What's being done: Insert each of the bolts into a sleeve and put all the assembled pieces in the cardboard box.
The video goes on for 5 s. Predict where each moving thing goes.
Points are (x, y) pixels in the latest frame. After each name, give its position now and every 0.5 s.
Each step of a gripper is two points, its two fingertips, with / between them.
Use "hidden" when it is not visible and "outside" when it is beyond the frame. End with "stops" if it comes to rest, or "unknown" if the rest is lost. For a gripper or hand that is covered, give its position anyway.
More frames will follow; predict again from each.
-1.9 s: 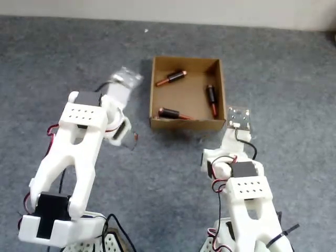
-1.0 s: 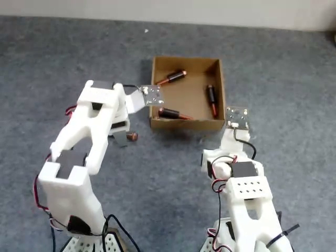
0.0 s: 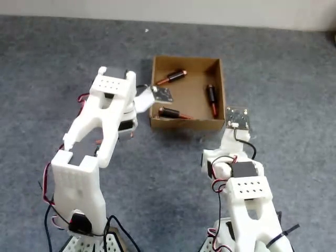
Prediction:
copper bolt: (115, 139) hidden (109, 132) (120, 125) (133, 119) (154, 122) (165, 128) stops
black sleeve: hidden hidden hidden (213, 149) (197, 152) (178, 151) (172, 150) stops
left gripper: (120, 134)/(122, 141) (116, 119)/(120, 124) (109, 121)/(115, 124) (119, 116)/(126, 118) (128, 110)/(138, 111) (146, 114)/(158, 114) (157, 119)/(169, 120) stops
right gripper: (211, 157)/(220, 159) (211, 157)/(220, 159) (211, 157)/(220, 159) (208, 151)/(219, 151) (190, 151)/(202, 150) (171, 150)/(182, 146) (166, 149)/(175, 143) (166, 149)/(176, 142) stops

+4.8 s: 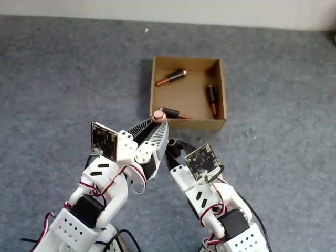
copper bolt: (162, 128) (165, 130) (167, 132) (166, 132) (162, 131) (157, 128) (155, 127) (165, 140) (172, 147) (189, 144) (196, 126)
black sleeve: (174, 148) (174, 151) (175, 154) (174, 153) (170, 150) (168, 147) (167, 146) (168, 147) (171, 148) (188, 145) (195, 127)
left gripper: (155, 119)/(167, 120) (157, 121)/(169, 122) (160, 123)/(172, 124) (158, 124)/(170, 124) (152, 124)/(166, 123) (146, 122)/(161, 121) (143, 121)/(158, 120) (155, 132)/(171, 135) (147, 137)/(172, 150) (117, 138)/(128, 143) (106, 139)/(111, 141)
right gripper: (166, 148)/(178, 141) (167, 151)/(178, 144) (168, 154)/(179, 147) (166, 153)/(177, 146) (162, 150)/(175, 141) (159, 147)/(172, 137) (158, 146)/(171, 137) (160, 147)/(173, 137) (163, 147)/(177, 138) (180, 143)/(193, 137) (187, 125)/(201, 121)

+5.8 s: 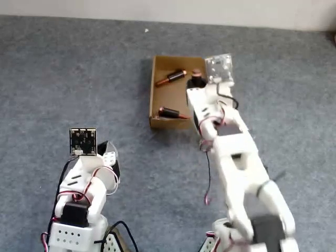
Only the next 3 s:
copper bolt: (197, 82) (195, 97) (193, 102) stops
black sleeve: (197, 83) hidden (194, 102) stops
left gripper: (107, 141)/(111, 142) (107, 141)/(111, 142) (107, 141)/(111, 142) (98, 142)/(103, 143) (98, 153)/(103, 155) (99, 165)/(104, 166) (99, 177)/(104, 178)
right gripper: (188, 82)/(203, 79) (191, 90)/(205, 88) (201, 108)/(206, 106) (203, 131)/(207, 130) (203, 148)/(208, 146) (204, 164)/(208, 162) (204, 180)/(208, 178)

